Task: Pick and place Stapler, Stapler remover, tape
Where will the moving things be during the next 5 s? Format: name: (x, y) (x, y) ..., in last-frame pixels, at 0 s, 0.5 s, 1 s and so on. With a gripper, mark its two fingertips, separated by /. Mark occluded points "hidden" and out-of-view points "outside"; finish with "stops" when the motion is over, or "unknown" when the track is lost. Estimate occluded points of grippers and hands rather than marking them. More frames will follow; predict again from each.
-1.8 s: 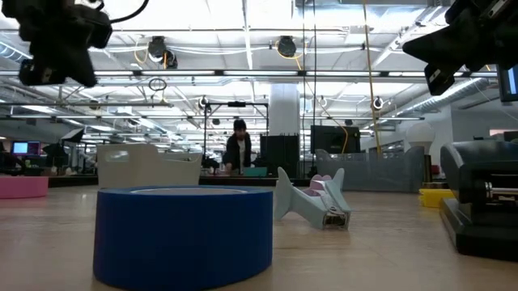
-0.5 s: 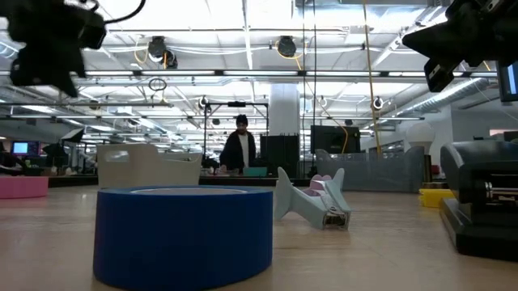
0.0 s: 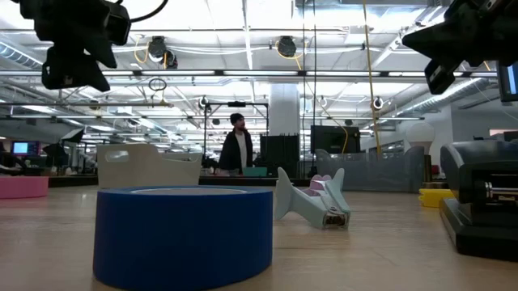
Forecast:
robot's left gripper: (109, 88)/(114, 66) (131, 65)/(135, 45) (137, 54)/(138, 33) (134, 67)/(131, 44) (131, 70)/(126, 48) (130, 72)/(125, 51) (129, 73)/(125, 52) (129, 74)/(124, 53) stops
robot's right gripper: (402, 43)/(402, 43) (396, 3)/(396, 3) outside outside outside outside (361, 21)/(348, 33) (387, 42)/(368, 54) (442, 52)/(397, 67) (496, 95)/(434, 107) (516, 105)/(443, 118)

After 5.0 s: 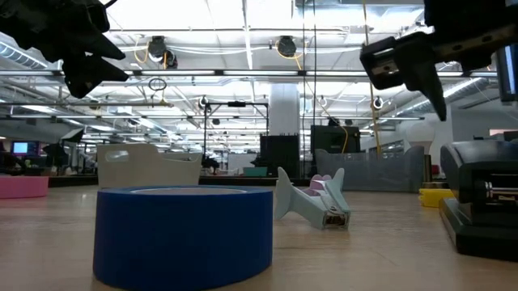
black stapler: (489, 199) (486, 200) (486, 199) (472, 200) (469, 200) (442, 179) (400, 103) (312, 77) (263, 86) (267, 100) (266, 102)
robot's left gripper: (128, 76)/(123, 56) (130, 78)/(126, 59) (131, 78)/(127, 60) (131, 78)/(127, 60) (131, 77)/(127, 59) (130, 78)/(128, 58) (138, 60)/(136, 37) (161, 35)/(158, 11) (190, 31)/(190, 13) (224, 49)/(227, 39) (242, 77)/(247, 69)
robot's right gripper: (516, 105)/(443, 118) (502, 149)/(432, 153) (500, 155)/(432, 159) (511, 178)/(440, 181) (505, 175)/(447, 179) (490, 174)/(447, 177) (467, 97)/(430, 108) (345, 86)/(330, 90) (291, 92)/(288, 92) (294, 106)/(292, 104) (294, 105)/(291, 103)

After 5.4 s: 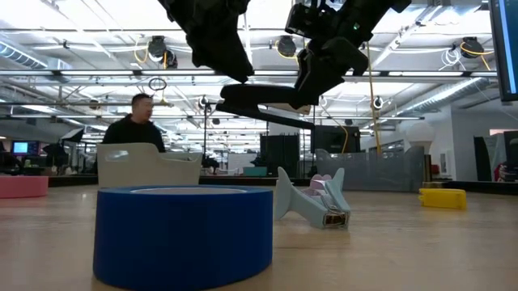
black stapler: (266, 103) (265, 102) (265, 101) (257, 94) (250, 88) (248, 90) (244, 94) (209, 100) (167, 106) (149, 124) (148, 147)
robot's left gripper: (247, 82)/(252, 75) (247, 87)/(252, 80) (245, 90)/(254, 77) (246, 89)/(253, 76) (240, 93)/(245, 83) (240, 92)/(243, 86) (233, 97)/(236, 92) (177, 121)/(181, 122) (155, 100)/(163, 102) (135, 129)/(143, 132) (143, 141)/(152, 144)
robot's right gripper: (294, 105)/(291, 103) (293, 105)/(291, 103) (293, 105)/(291, 103) (287, 99)/(285, 98) (279, 90)/(277, 90) (279, 89)/(277, 89) (278, 88)/(276, 88) (294, 102)/(292, 102) (325, 121)/(322, 120) stops

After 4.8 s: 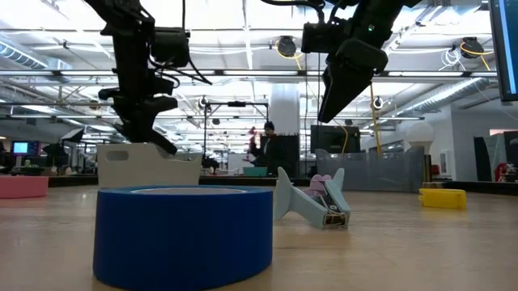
black stapler: (147, 140) (148, 156) (147, 164) hidden hidden hidden hidden hidden hidden hidden hidden
robot's left gripper: (139, 138)/(148, 141) (140, 148)/(149, 151) (136, 153)/(148, 156) (155, 139)/(167, 139) (169, 83)/(176, 71) (168, 78)/(174, 66) stops
robot's right gripper: (325, 121)/(323, 121) (324, 121)/(322, 120) (324, 121)/(322, 121) (325, 121)/(323, 121) (392, 137)/(386, 137) (509, 116)/(493, 116) outside outside outside outside outside

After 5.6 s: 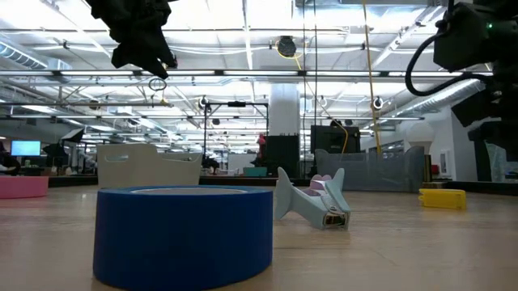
small green stapler: hidden hidden hidden hidden hidden (313, 22) (308, 13) (303, 6) (297, 4) (289, 4) (288, 2)
robot's left gripper: (168, 77)/(175, 66) (168, 78)/(175, 66) (168, 78)/(175, 66) (169, 77)/(175, 65) (180, 62)/(185, 46) (210, 16)/outside (275, 25)/(275, 6) (290, 18)/outside (290, 13)/outside (290, 5)/outside (289, 9)/outside
robot's right gripper: outside outside outside outside (429, 107)/(425, 115) (314, 17)/(313, 26) (306, 5)/(306, 13) (305, 5)/(305, 13) outside/(294, 7) (289, 1)/(289, 10) outside/(289, 7)

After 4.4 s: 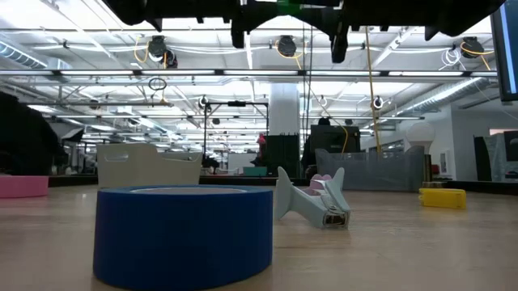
small green stapler: (289, 5) (288, 2) (288, 2) (288, 2) (271, 16) (242, 39) (210, 75) (173, 133) (174, 151) hidden hidden
robot's left gripper: (289, 5)/outside (289, 12)/outside (289, 8)/outside (289, 5)/outside (288, 13)/(289, 4) (265, 27)/(265, 19) (192, 99)/(195, 97) (171, 138)/(176, 137) (175, 155)/(180, 155) (174, 161)/(179, 161) (175, 161)/(180, 161)

